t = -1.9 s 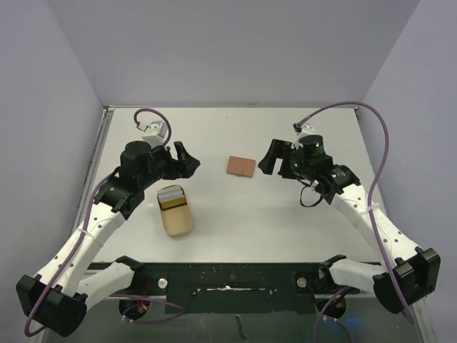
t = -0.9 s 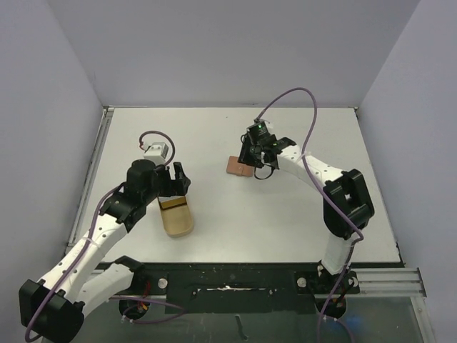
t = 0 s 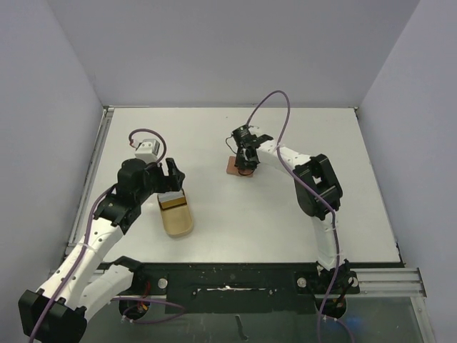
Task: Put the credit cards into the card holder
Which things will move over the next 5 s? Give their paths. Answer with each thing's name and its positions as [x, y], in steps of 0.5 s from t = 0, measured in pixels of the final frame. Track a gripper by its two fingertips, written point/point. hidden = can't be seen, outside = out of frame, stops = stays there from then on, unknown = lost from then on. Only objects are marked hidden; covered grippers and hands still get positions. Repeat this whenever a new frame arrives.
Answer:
brown leather card holder: [241, 166] [246, 185] [251, 201] [252, 207] [252, 207] [252, 207] [253, 207] [255, 206] [255, 209] [247, 209] [236, 207]
robot's left gripper: [164, 174]/[183, 174] [165, 172]/[180, 174] [179, 171]/[192, 176] [192, 167]/[203, 173] [185, 170]/[197, 177] [178, 173]/[191, 181] [177, 175]/[190, 182] [179, 179]/[192, 185] [194, 186]/[205, 190] [195, 182]/[206, 187] [189, 183]/[200, 186]
robot's right gripper: [239, 168]/[242, 168] [243, 183]/[245, 183] [255, 200]/[256, 200] [251, 172]/[251, 172] [249, 192]/[254, 191] [246, 209]/[255, 209] [253, 208]/[253, 208] [260, 205]/[261, 205] [260, 193]/[260, 193] [246, 190]/[247, 190] [227, 192]/[227, 192]

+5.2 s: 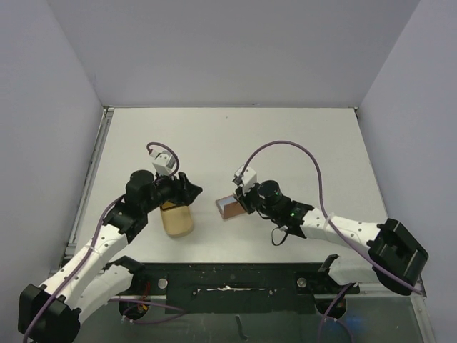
brown leather card holder: [232, 207] [247, 213] [251, 214] [253, 215] [256, 215] [260, 216] [256, 216] [250, 213] [245, 215] stops
robot's left gripper: [190, 184]/[201, 188] [213, 192]/[224, 196] [220, 196]/[231, 197] [226, 205]/[237, 204] [238, 211]/[246, 209] [248, 208]/[252, 207] [245, 212]/[245, 212] [236, 206]/[236, 206] [231, 211]/[231, 211] [229, 212]/[229, 212] [227, 213]/[230, 212]
robot's right gripper: [235, 195]/[236, 194] [270, 204]/[271, 204] [278, 207]/[279, 207] [279, 212]/[280, 212] [279, 212]/[280, 213] [279, 213]/[279, 213] [269, 199]/[280, 201] [245, 203]/[257, 204] [233, 213]/[247, 213] [233, 217]/[247, 217] [234, 217]/[248, 218]

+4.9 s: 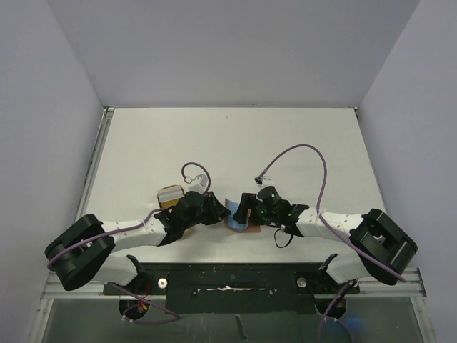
robot's left gripper: [228, 212]/[230, 212] [228, 213]/[229, 213] [228, 213]/[229, 213] [228, 213]/[229, 213] [228, 214]/[229, 213] [229, 214]/[229, 214] [230, 212]/[230, 212] [231, 211]/[231, 211] [211, 209]/[223, 207] [181, 187]/[195, 193] [170, 196]/[182, 208]
robot's right gripper: [234, 217]/[248, 218] [235, 217]/[249, 217] [233, 218]/[248, 218] [229, 218]/[245, 218] [232, 217]/[246, 218] [237, 217]/[251, 218] [250, 210]/[263, 210] [239, 209]/[249, 210] [231, 214]/[245, 215] stops

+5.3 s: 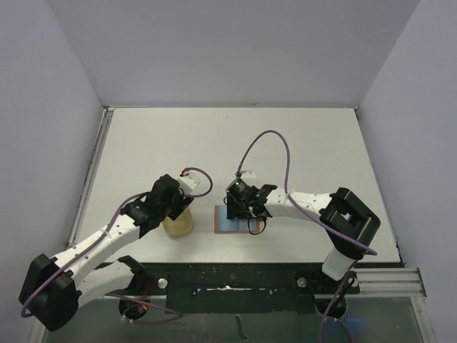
gold card with black stripe: hidden hidden hidden hidden hidden hidden hidden [184, 197] [212, 189] [227, 212] [233, 223]
robot's left gripper: [165, 193]/[177, 204] [164, 192]/[175, 202] [167, 189]/[177, 199] [166, 191]/[175, 200] [167, 193]/[171, 197] [170, 192]/[171, 193] [176, 189]/[176, 189] [183, 186]/[183, 186] [209, 183]/[209, 183] [226, 210]/[226, 210] [229, 220]/[229, 220]
robot's right gripper: [231, 215]/[244, 215] [230, 215]/[244, 215] [231, 215]/[244, 215] [230, 216]/[244, 216] [230, 216]/[244, 216] [230, 216]/[244, 216] [231, 218]/[245, 218] [233, 216]/[244, 215] [246, 211]/[249, 211] [254, 217]/[255, 217] [254, 217]/[255, 217]

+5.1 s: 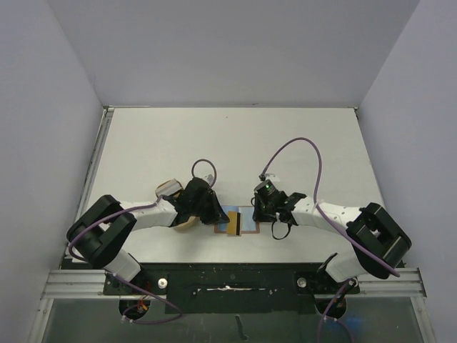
gold card with black stripe: [233, 224] [233, 219] [236, 219] [237, 218] [238, 218] [240, 218] [241, 218] [244, 218] stops
robot's left gripper: [229, 220]/[229, 220] [229, 215]/[229, 215] [232, 216]/[232, 216] [233, 216]/[233, 216] [232, 215]/[232, 215] [234, 216]/[235, 215] [232, 216]/[236, 214] [237, 216]/[242, 215] [241, 216]/[247, 215] [234, 208]/[245, 207] [196, 185]/[209, 190]
robot's right gripper: [254, 217]/[255, 218] [253, 218]/[255, 218] [253, 218]/[255, 218] [254, 221]/[257, 221] [255, 223]/[257, 223] [254, 223]/[256, 224] [257, 225]/[260, 226] [255, 225]/[257, 226] [254, 225]/[257, 226] [257, 224]/[261, 225] [256, 221]/[260, 222]

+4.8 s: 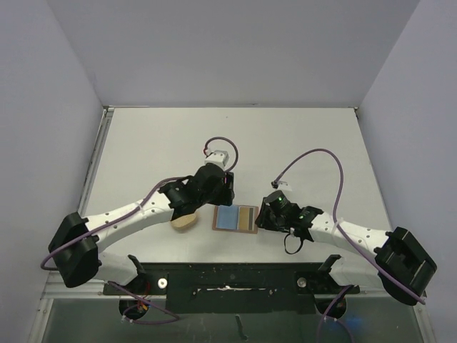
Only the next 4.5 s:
gold card with black stripe: hidden hidden hidden hidden hidden hidden hidden [208, 183] [222, 186] [231, 187]
robot's left gripper: [220, 192]/[232, 195] [180, 185]/[193, 192] [166, 186]/[178, 194] [165, 189]/[175, 197] [166, 189]/[172, 194] [169, 190]/[170, 192] [177, 188]/[177, 188] [200, 182]/[200, 182] [221, 186]/[221, 186] [227, 187]/[227, 187]
robot's right gripper: [256, 223]/[260, 223] [255, 219]/[259, 220] [256, 220]/[260, 221] [256, 218]/[260, 219] [256, 218]/[261, 218] [256, 218]/[261, 218] [256, 217]/[260, 218] [245, 204]/[250, 204] [237, 188]/[242, 188] [238, 184]/[241, 184]

